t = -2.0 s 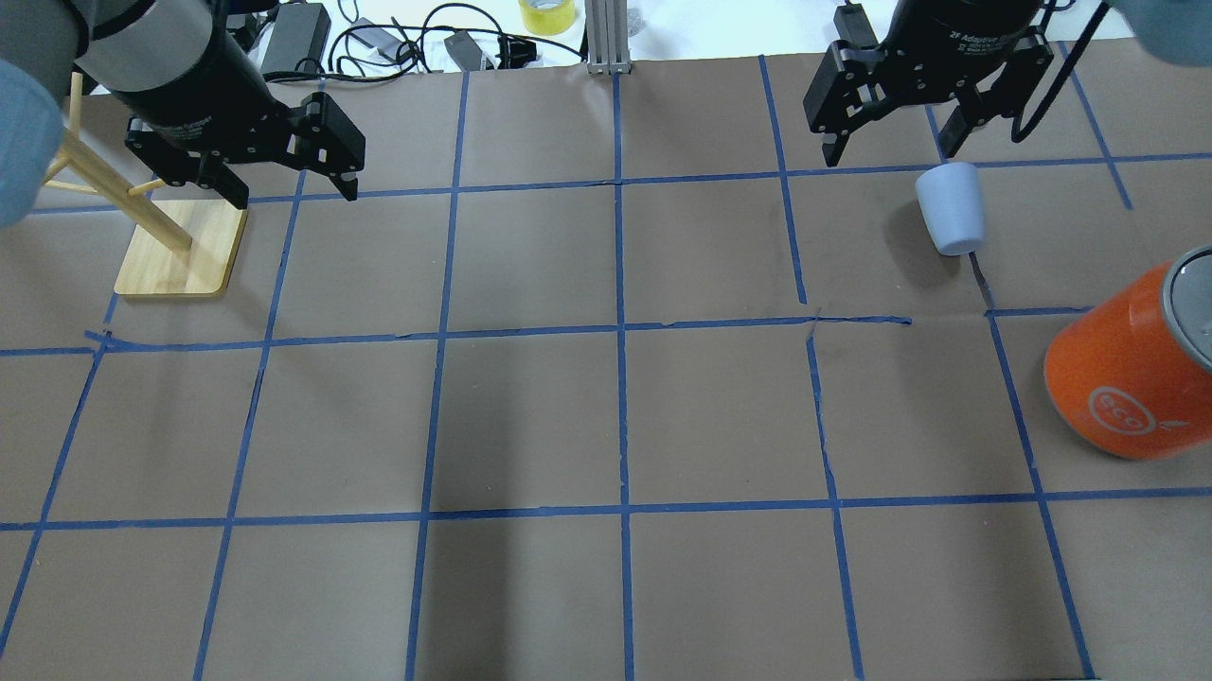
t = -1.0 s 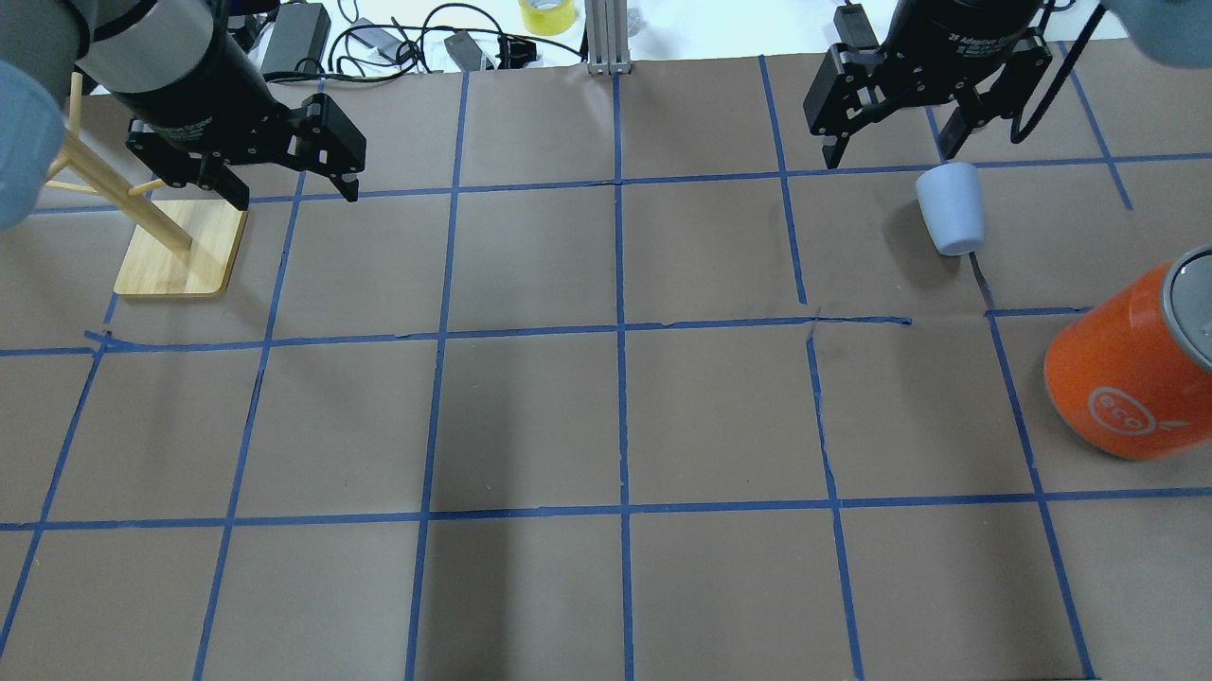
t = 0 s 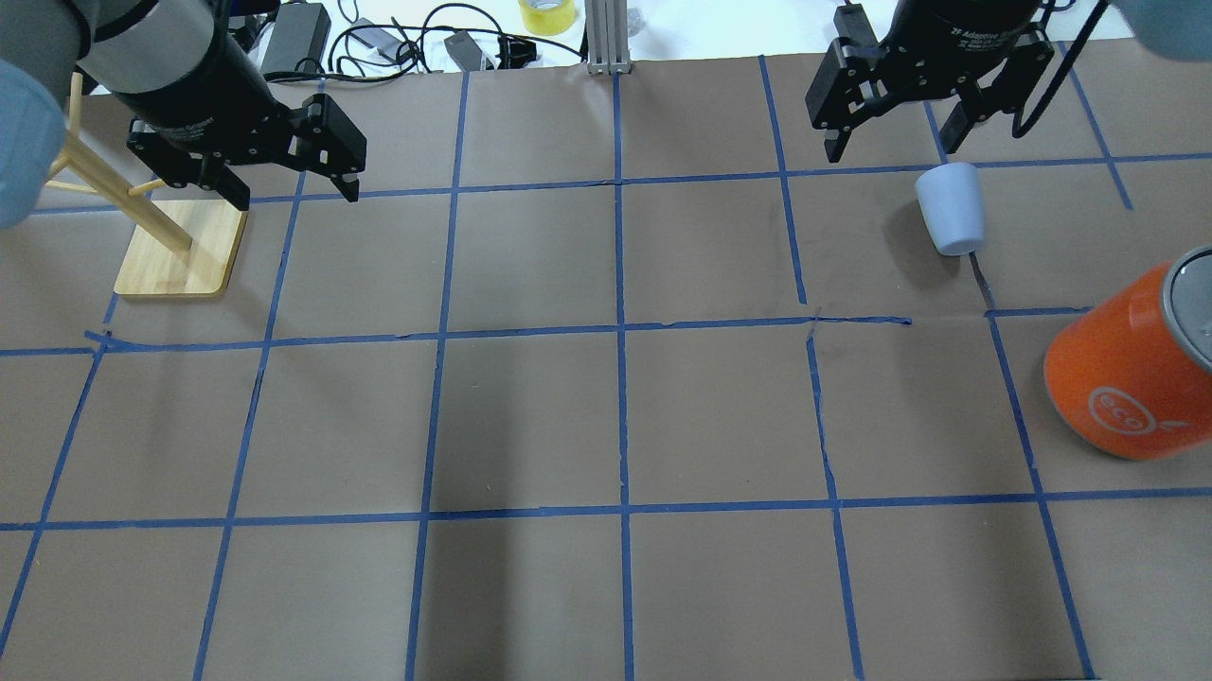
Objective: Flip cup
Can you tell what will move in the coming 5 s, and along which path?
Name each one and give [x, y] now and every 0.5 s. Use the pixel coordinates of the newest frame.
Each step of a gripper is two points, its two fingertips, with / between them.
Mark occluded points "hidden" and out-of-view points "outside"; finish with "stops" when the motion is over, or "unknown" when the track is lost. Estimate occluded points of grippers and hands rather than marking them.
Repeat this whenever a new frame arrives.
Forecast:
pale blue cup: [951, 206] [951, 206] [951, 206] [951, 209] [951, 211] [951, 211] [944, 208] [890, 193] [720, 217] [614, 251] [590, 266]
robot's right gripper: [836, 153]/[942, 145] [903, 138]/[1005, 132] [938, 131]/[1024, 126] [941, 163]/[1013, 160] [924, 193]/[987, 190] [917, 202]/[976, 200] [910, 194]/[962, 191] [794, 186]/[843, 175] [638, 236]/[684, 212] [572, 267]/[599, 224] [571, 289]/[573, 240]

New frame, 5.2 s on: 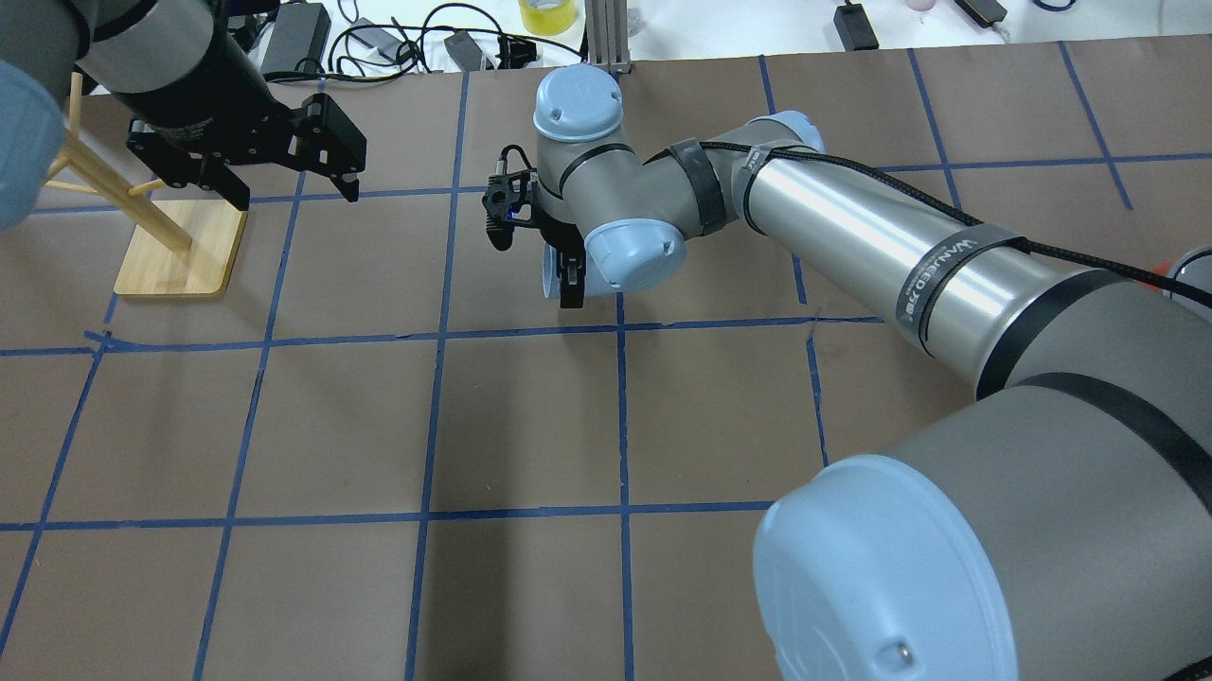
robot's left gripper: [252, 202]/[351, 193] [252, 203]/[351, 194] [253, 204]/[352, 194] [256, 208]/[354, 198] [296, 234]/[387, 217] [379, 248]/[446, 217] [456, 258]/[505, 225] [493, 265]/[532, 232] [509, 281]/[545, 249] [531, 278]/[560, 243] [546, 278]/[572, 242]
robot's right gripper: [572, 300]/[572, 251] [569, 321]/[568, 273] [568, 321]/[567, 264] [605, 277]/[607, 216] [729, 206]/[745, 140] [797, 176]/[842, 113] [791, 159]/[874, 124] [826, 182]/[925, 160] [828, 196]/[929, 178] stops

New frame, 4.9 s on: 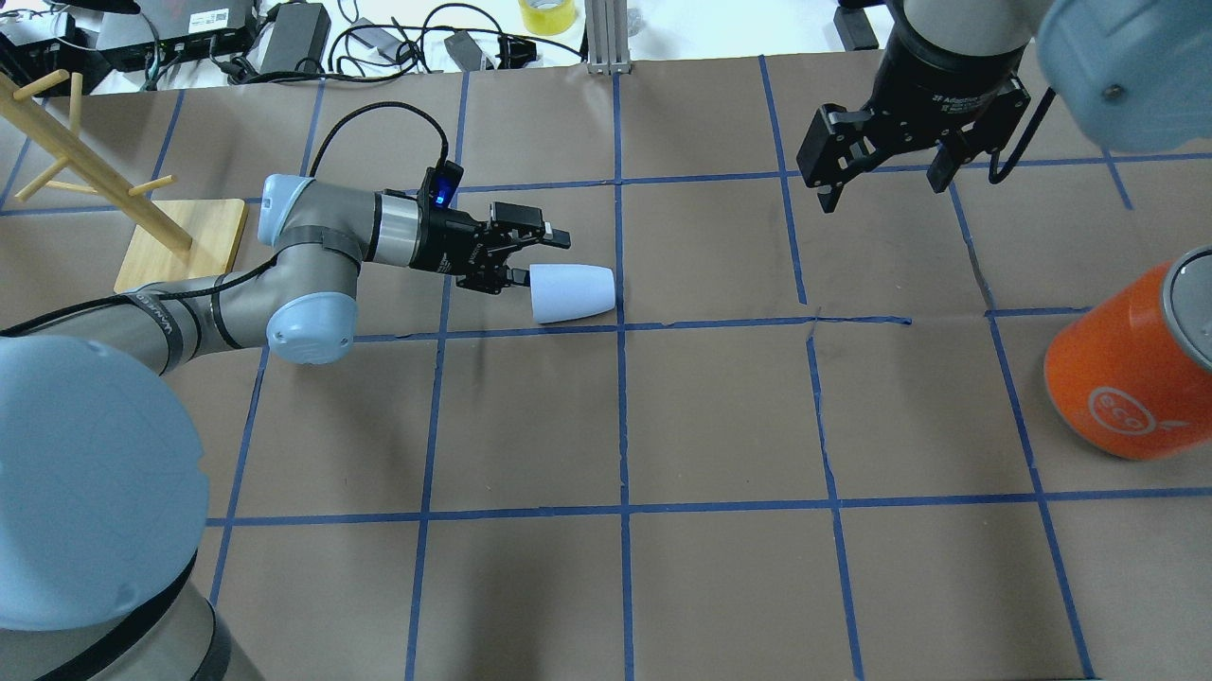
pale blue cup: [572, 291] [575, 286] [579, 280] [581, 276] [520, 223] [454, 225] [336, 220] [332, 198] [344, 197] [354, 205] [356, 206]
robot's left gripper: [543, 278]/[570, 241] [560, 268]/[573, 250] [564, 249]/[565, 248] [556, 223]/[557, 222] [510, 189]/[511, 188] [412, 202]/[414, 201] [342, 190]/[345, 190] [342, 171]/[344, 171] [365, 175]/[367, 175] [364, 183]/[371, 183] [331, 177]/[382, 183]

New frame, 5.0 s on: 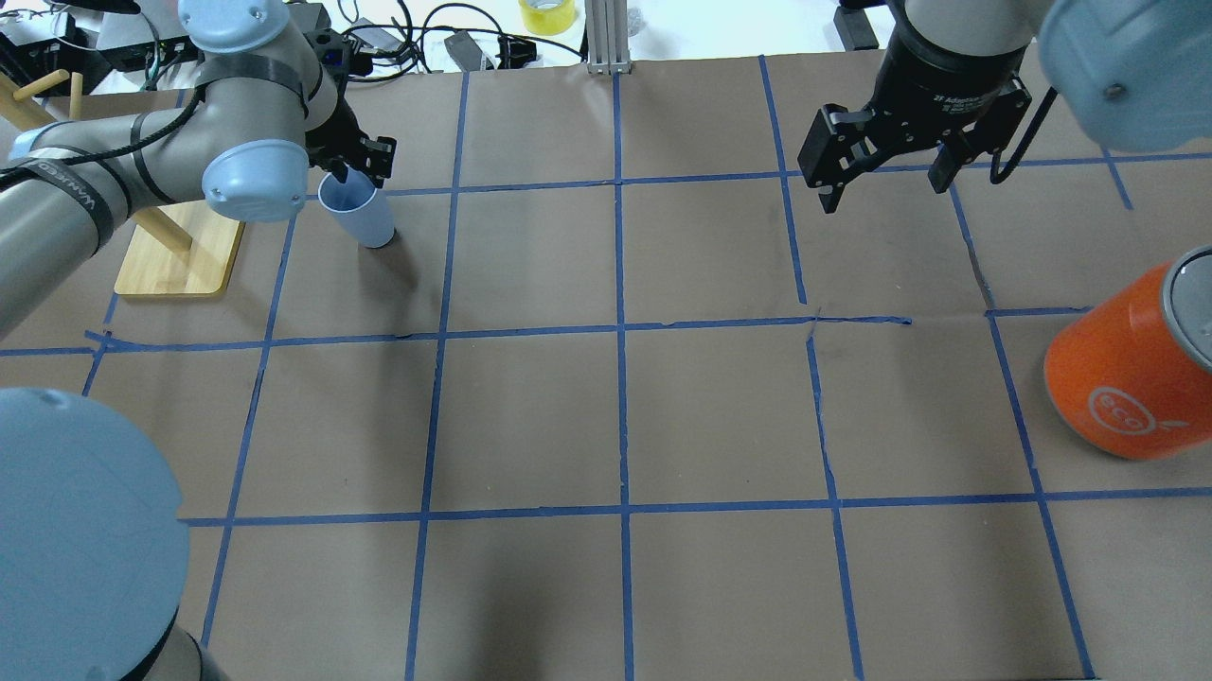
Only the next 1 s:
robot's left gripper: [329, 177]/[382, 183] [284, 168]/[365, 174] [249, 160]/[348, 167]

